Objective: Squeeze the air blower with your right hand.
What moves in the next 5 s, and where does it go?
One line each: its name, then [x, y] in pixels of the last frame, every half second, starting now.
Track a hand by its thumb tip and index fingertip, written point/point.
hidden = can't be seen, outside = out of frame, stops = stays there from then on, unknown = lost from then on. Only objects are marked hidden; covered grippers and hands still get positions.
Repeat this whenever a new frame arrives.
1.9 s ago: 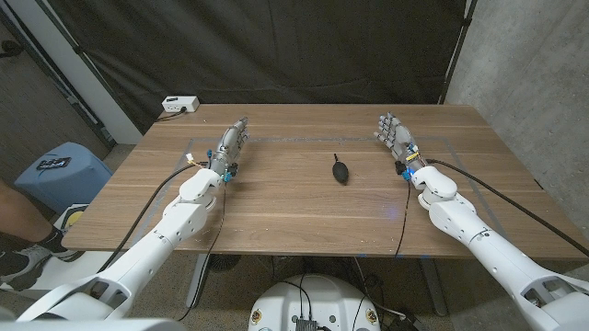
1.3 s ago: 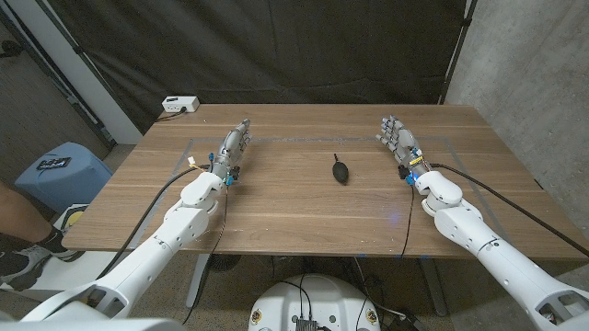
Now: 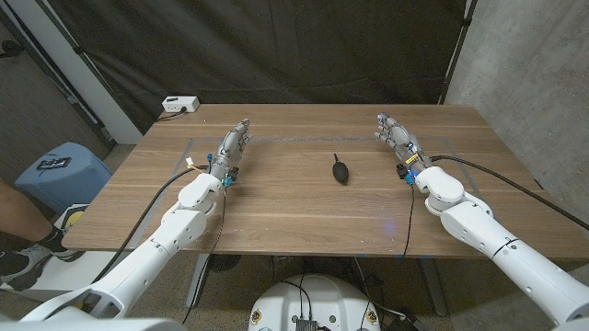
right robot hand: [387, 120]/[381, 114] [382, 117]/[378, 113] [378, 115]/[375, 112] [369, 113]/[370, 111] [359, 112]/[365, 111] [354, 115]/[364, 114] [349, 119]/[365, 116] [343, 121]/[363, 115] [333, 125]/[357, 118] [325, 133]/[351, 127] [325, 132]/[351, 127]

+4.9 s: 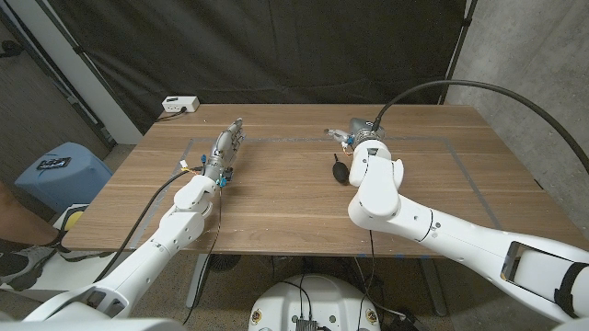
right robot hand: [326, 131]/[352, 126] [325, 134]/[350, 130] [324, 138]/[348, 134] [322, 142]/[345, 138] [321, 145]/[343, 142] [321, 150]/[341, 146] [320, 153]/[341, 150] [320, 155]/[340, 153] [321, 158]/[340, 156] [321, 161]/[341, 159] [322, 164]/[342, 162]

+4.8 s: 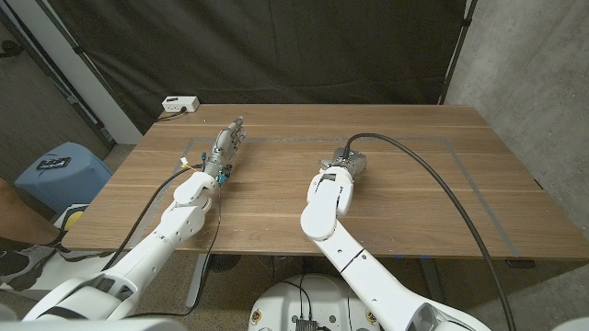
left robot hand: [237, 125]/[242, 118] [238, 125]/[243, 118] [239, 125]/[243, 118] [240, 125]/[244, 118] [240, 126]/[245, 119] [242, 127]/[246, 119] [245, 126]/[250, 119] [247, 126]/[253, 119] stops
right robot hand: [321, 163]/[341, 161] [323, 165]/[343, 163] [325, 168]/[345, 164] [328, 170]/[346, 166] [330, 170]/[347, 167] [332, 171]/[347, 167] [333, 171]/[350, 167] [335, 171]/[352, 167] [337, 171]/[353, 167] [338, 169]/[355, 165] [339, 166]/[355, 161]

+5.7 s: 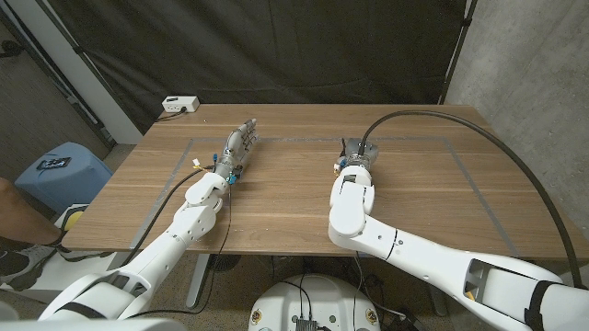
black rubber air blower: [346, 154] [346, 147] [347, 142] [348, 137] [346, 133] [346, 130] [346, 127] stops
right robot hand: [339, 159]/[355, 153] [339, 153]/[355, 145] [339, 147]/[355, 139] [340, 141]/[355, 134] [340, 135]/[354, 129] [340, 130]/[353, 126] [342, 126]/[353, 123] [345, 123]/[352, 122] stops

